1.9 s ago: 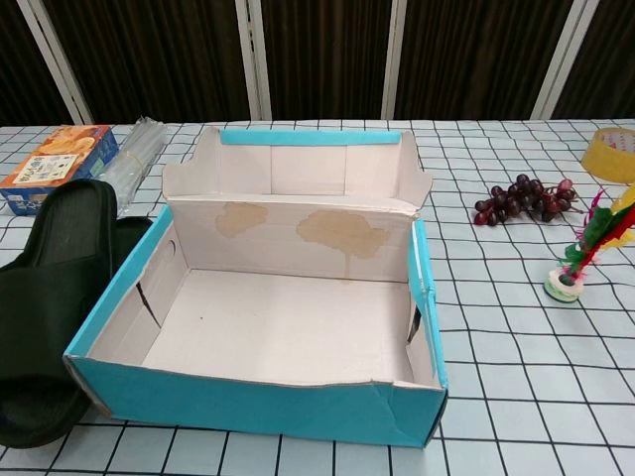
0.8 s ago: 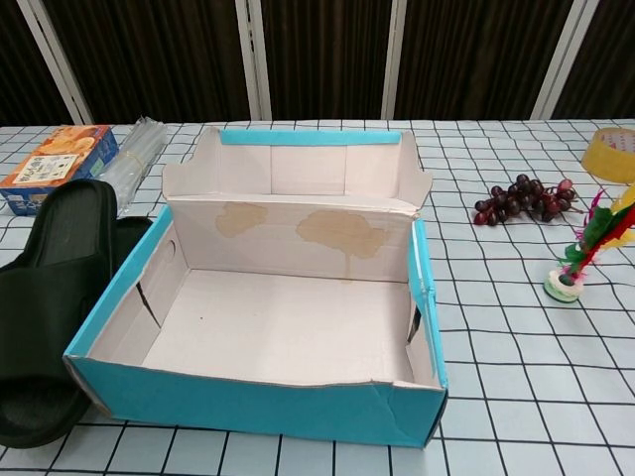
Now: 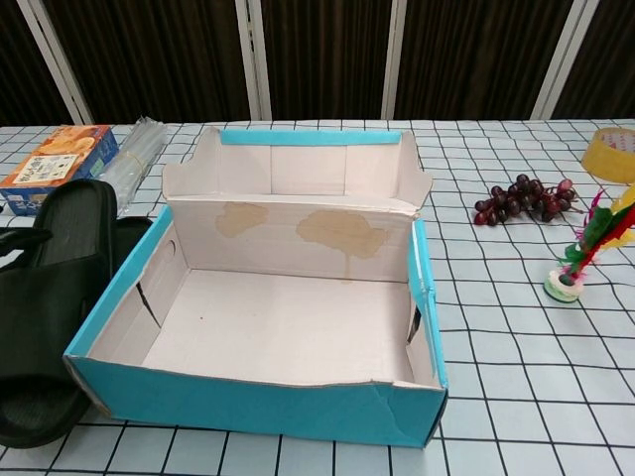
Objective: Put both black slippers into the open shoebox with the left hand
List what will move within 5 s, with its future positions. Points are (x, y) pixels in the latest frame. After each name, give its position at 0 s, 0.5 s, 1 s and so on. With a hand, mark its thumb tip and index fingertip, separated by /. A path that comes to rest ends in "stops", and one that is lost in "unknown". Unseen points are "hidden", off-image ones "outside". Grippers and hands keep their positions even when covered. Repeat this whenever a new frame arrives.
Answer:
black slipper: (48, 312) (48, 312) (48, 312) (49, 312) (50, 312) (50, 312) (48, 314) (41, 310) (19, 286) hidden (124, 55)
left robot hand: (0, 352)/(52, 234) (0, 367)/(63, 246) (0, 372)/(52, 240) (0, 376)/(54, 238) (0, 389)/(51, 244) (4, 399)/(46, 246) (8, 401)/(49, 249) (7, 380)/(35, 258) outside outside (89, 124)/(149, 94)

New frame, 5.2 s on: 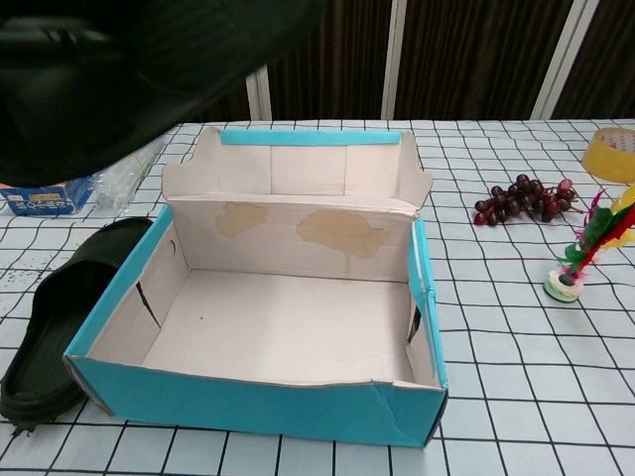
black slipper: (124, 55) (264, 126) (293, 171) (301, 200) (299, 215) (284, 223) (269, 250) (260, 290) stops
turquoise shoebox: (276, 293) (276, 293) (276, 293) (277, 293) (277, 293) (262, 291) (247, 290) (240, 290) stops
left robot hand: (89, 124)/(149, 94) (215, 170)/(251, 175) (244, 214)/(278, 226) (256, 244)/(288, 258) (254, 258)/(281, 281) (238, 263)/(265, 286) (224, 265)/(260, 275) (216, 262)/(271, 252) (206, 231)/(284, 214) (223, 254)/(309, 244) (237, 294)/(324, 312)

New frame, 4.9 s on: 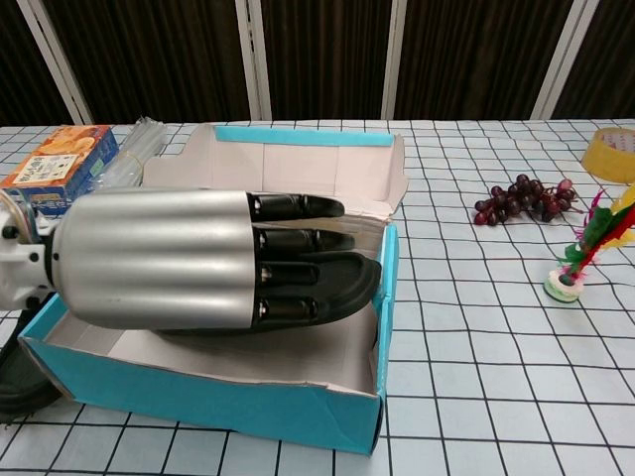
left robot hand: (238, 293)/(325, 311) (233, 302)/(312, 318) (223, 312)/(289, 320) (218, 322)/(281, 332) (218, 318)/(292, 302) (227, 309)/(311, 284) (275, 232)/(346, 191) (316, 245)/(361, 218) (314, 254)/(331, 236) (318, 276)/(337, 260) (308, 296)/(330, 279)

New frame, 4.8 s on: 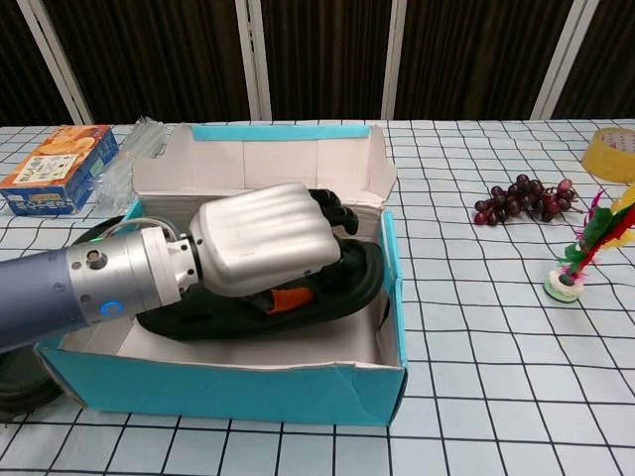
black slipper: (65, 312) (65, 312) (65, 312) (65, 312) (65, 312) (65, 312) (65, 312) (65, 312) (55, 311) (30, 298) (10, 217)
left robot hand: (313, 295)/(332, 278) (302, 298)/(327, 280) (293, 291)/(330, 269) (277, 226)/(343, 180) (130, 164)/(171, 113) (47, 189)/(73, 146) (46, 249)/(78, 195) (59, 268)/(97, 214) (63, 278)/(101, 228) (49, 264)/(79, 227) (22, 179)/(46, 158)

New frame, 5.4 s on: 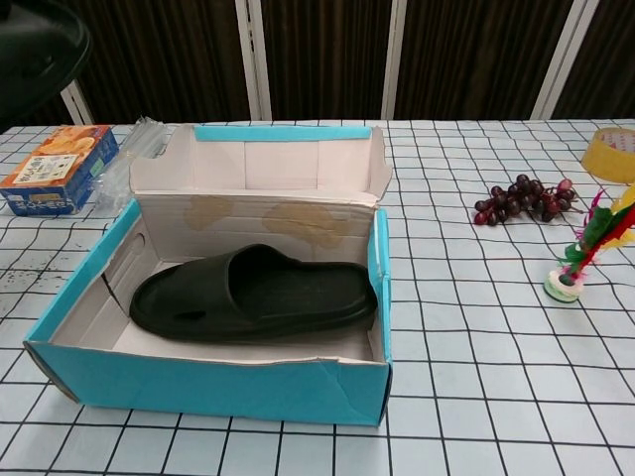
black slipper: (5, 71) (69, 25) (159, 153) (199, 249) (203, 266) (211, 288) (218, 304) (220, 310) (212, 296) (182, 259) (217, 283)
left robot hand: (0, 15)/(10, 5) outside (161, 104)/(220, 100) (213, 220)/(278, 212) (213, 248)/(276, 243) (224, 278)/(287, 273) (228, 302)/(291, 303) (227, 295)/(323, 284) (215, 260)/(346, 227) (182, 221)/(274, 186) (227, 247)/(300, 222)

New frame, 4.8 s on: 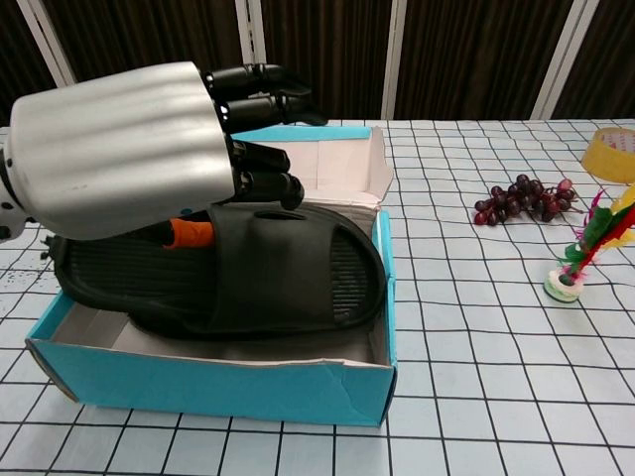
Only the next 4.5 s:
black slipper: (220, 270) (211, 302) (218, 304) (218, 304) (218, 304) (231, 308) (248, 312) (254, 307) (255, 301) (255, 301)
turquoise shoebox: (235, 279) (236, 279) (236, 279) (236, 279) (236, 279) (236, 279) (242, 277) (246, 274) stops
left robot hand: (223, 234)/(291, 207) (233, 266)/(314, 245) (224, 247)/(344, 225) (173, 220)/(247, 183) (168, 280)/(213, 256) (189, 297)/(220, 275) (202, 313)/(226, 290) (193, 309)/(222, 284) (133, 222)/(140, 184) (73, 118)/(30, 58)

